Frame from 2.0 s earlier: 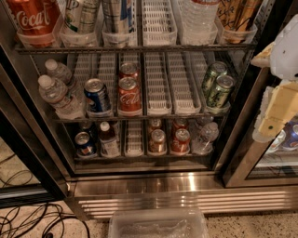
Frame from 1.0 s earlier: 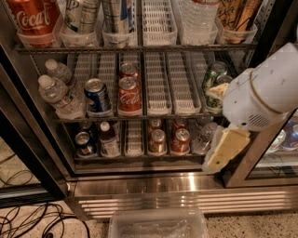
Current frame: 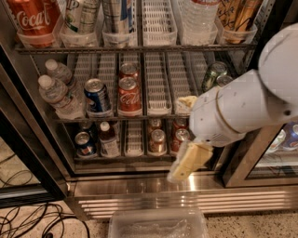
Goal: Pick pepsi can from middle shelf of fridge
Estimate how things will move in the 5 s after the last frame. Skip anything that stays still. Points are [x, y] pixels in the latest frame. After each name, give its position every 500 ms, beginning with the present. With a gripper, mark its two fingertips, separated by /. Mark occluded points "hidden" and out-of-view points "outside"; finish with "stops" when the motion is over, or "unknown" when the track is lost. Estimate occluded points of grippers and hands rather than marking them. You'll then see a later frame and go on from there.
robot gripper: [170, 180]/[177, 101] [135, 179]/[153, 104] [99, 178]/[129, 107] [84, 182]/[122, 115] [68, 185]/[115, 122] [54, 182]/[108, 127] [57, 168]/[115, 122] [78, 154]/[135, 115] [84, 149]/[142, 113] [75, 143]/[136, 114] [68, 132]/[133, 115]

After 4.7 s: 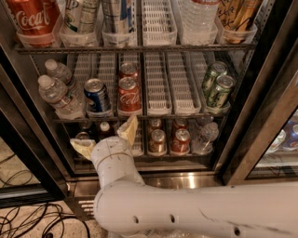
robot gripper: [71, 140]/[134, 115] [68, 129]/[133, 114] [71, 123]/[133, 111] [76, 119]/[131, 108] [79, 116]/[124, 104] [81, 113]/[119, 101] [79, 112]/[115, 99] [81, 104]/[113, 93] [81, 101]/[111, 90] [81, 99]/[111, 88] [82, 98]/[110, 87]

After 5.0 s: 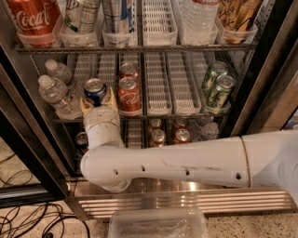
blue Pepsi can: [97, 97] [97, 97] [96, 91] [95, 84] [95, 78] [97, 84] [98, 90] [97, 95] [95, 99] [99, 104] [102, 114]
robot gripper: [82, 98]/[110, 87] [82, 98]/[110, 87] [80, 92]/[109, 82] [78, 83]/[109, 75] [77, 76]/[109, 67] [79, 83]/[111, 73] [80, 90]/[112, 79] [79, 96]/[110, 84] [77, 100]/[108, 87] [80, 105]/[111, 92] [84, 115]/[109, 101]

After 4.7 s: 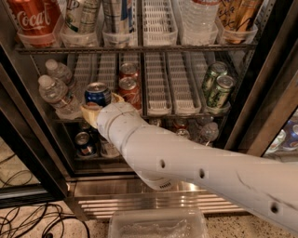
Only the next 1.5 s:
blue Pepsi can: [100, 106] [103, 118] [107, 130] [106, 137]
robot gripper: [81, 107]/[112, 93] [85, 119]/[108, 105] [88, 131]/[103, 116] [88, 139]/[101, 124]

